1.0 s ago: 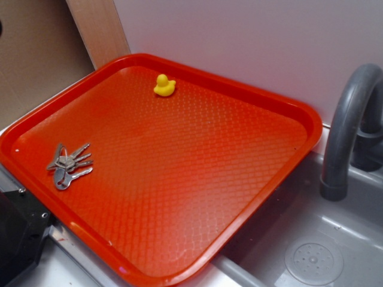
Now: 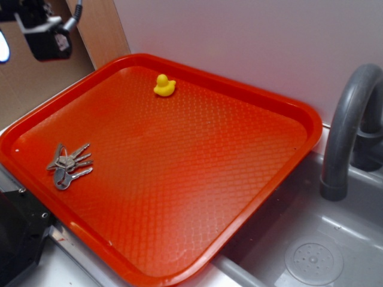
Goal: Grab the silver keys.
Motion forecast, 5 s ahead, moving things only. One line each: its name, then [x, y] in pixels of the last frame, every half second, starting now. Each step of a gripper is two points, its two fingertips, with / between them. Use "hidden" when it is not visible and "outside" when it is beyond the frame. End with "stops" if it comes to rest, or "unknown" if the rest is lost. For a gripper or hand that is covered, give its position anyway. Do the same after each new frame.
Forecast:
silver keys on a ring: [69, 165] [69, 165] [69, 165] [70, 165] [80, 163] [96, 154] [101, 153] [90, 161] stops
robot's right gripper: outside/[49, 54] outside/[40, 90] [28, 147]/[72, 128] [75, 169]/[117, 156] [84, 164]/[105, 157] [90, 142]/[102, 139] [83, 112]/[94, 110] [85, 49]/[92, 51] [75, 40]/[91, 46] [60, 79]/[104, 81] [37, 128]/[83, 117]

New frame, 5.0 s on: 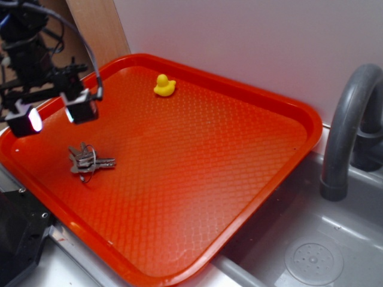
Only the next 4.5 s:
silver keys on a ring: [89, 161] [89, 161] [89, 161] [89, 161] [89, 161] [90, 162] [91, 161] [92, 159] [111, 116] [105, 54]
robot's right gripper: [37, 128]/[83, 117] [37, 148]/[82, 135] [52, 150]/[98, 137] [83, 160]/[128, 151] [93, 162]/[136, 154] [100, 161]/[122, 156] [93, 158]/[105, 155] [87, 154]/[99, 152] [91, 90]/[101, 90] [87, 5]/[96, 8]

